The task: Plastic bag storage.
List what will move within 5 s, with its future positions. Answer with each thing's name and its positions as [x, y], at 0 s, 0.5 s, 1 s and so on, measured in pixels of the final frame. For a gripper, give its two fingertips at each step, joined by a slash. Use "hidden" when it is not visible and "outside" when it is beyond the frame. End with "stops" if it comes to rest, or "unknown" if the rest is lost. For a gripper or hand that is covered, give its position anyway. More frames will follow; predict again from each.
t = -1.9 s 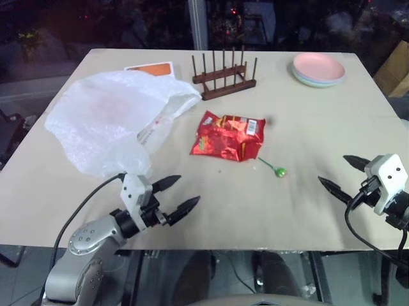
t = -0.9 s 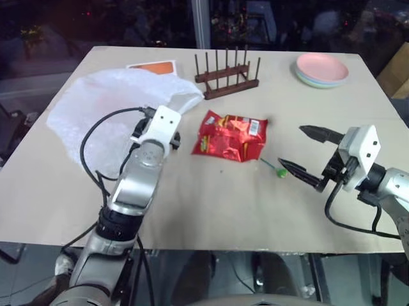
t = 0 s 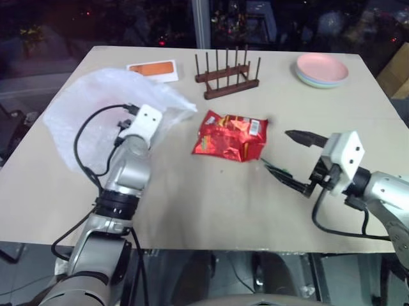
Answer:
white plastic bag: [112, 118] [113, 121] [126, 122] [138, 122] [155, 122] [178, 122] [183, 126] [179, 125] [181, 124] stops
red snack packet: [230, 137] [228, 136] [227, 131] [226, 125] [230, 112] [218, 117] [198, 124] [189, 129] stops
green lollipop: [275, 168] [275, 168] [272, 168] [270, 167] [268, 166] [268, 166] hidden [268, 166] [273, 165] [294, 161] [274, 145]
left gripper: [138, 119]/[150, 123] [117, 107]/[121, 108] [135, 102]/[139, 104] [152, 98]/[156, 100] [177, 94]/[180, 96] [204, 90]/[206, 92] [209, 98]/[212, 100] [198, 102]/[200, 105] [194, 101]/[196, 104] [194, 98]/[197, 101] [197, 94]/[200, 97]
right gripper: [264, 165]/[284, 132] [245, 151]/[263, 135] [243, 137]/[256, 126] [242, 124]/[248, 118] [245, 106]/[248, 105] [230, 113]/[233, 111] [203, 122]/[209, 116] [219, 133]/[235, 122] [264, 171]/[282, 154] [291, 168]/[301, 160] [275, 152]/[281, 147]

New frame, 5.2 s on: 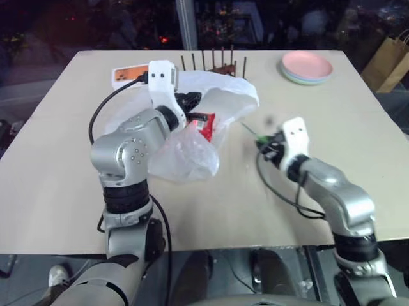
white plastic bag: [181, 122] [180, 121] [179, 123] [177, 123] [176, 124] [175, 125] [173, 121] [169, 109] [181, 79] [213, 78] [233, 139]
red snack packet: [189, 129] hidden [186, 128] [186, 128] [187, 129] [187, 129] [186, 129] [184, 122] [193, 100] [221, 96] [238, 135]
left gripper: [199, 92]/[202, 95] [197, 88]/[199, 91] [189, 94]/[192, 97] [187, 121]/[191, 125] [188, 160]/[193, 166] [189, 199]/[196, 207] [210, 160]/[218, 163] [188, 111]/[193, 113] [120, 34]/[127, 36] [115, 38]/[120, 39] [187, 134]/[190, 135]
right gripper: [257, 143]/[263, 137] [176, 121]/[183, 116] [210, 121]/[227, 105] [235, 106]/[248, 95] [239, 103]/[247, 96] [243, 99]/[247, 96] [244, 101]/[248, 98] [246, 95]/[250, 91] [270, 50]/[274, 48] [300, 49]/[304, 44] [291, 171]/[294, 153]

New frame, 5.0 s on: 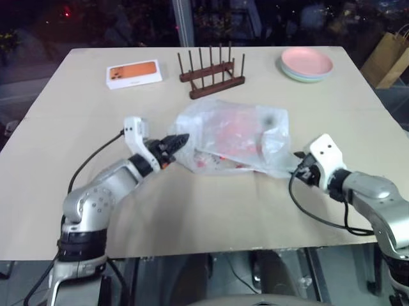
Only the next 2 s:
white plastic bag: [233, 139] [234, 164] [232, 163] stops
red snack packet: [238, 135] [236, 151] [235, 157] stops
left gripper: [187, 134]/[190, 135] [138, 171]/[157, 180] [133, 177]/[154, 187] [130, 182]/[149, 194] [126, 187]/[144, 200]
right gripper: [291, 171]/[294, 153] [306, 204]/[327, 177] [310, 198]/[331, 169] [316, 200]/[337, 172] [322, 201]/[344, 174]

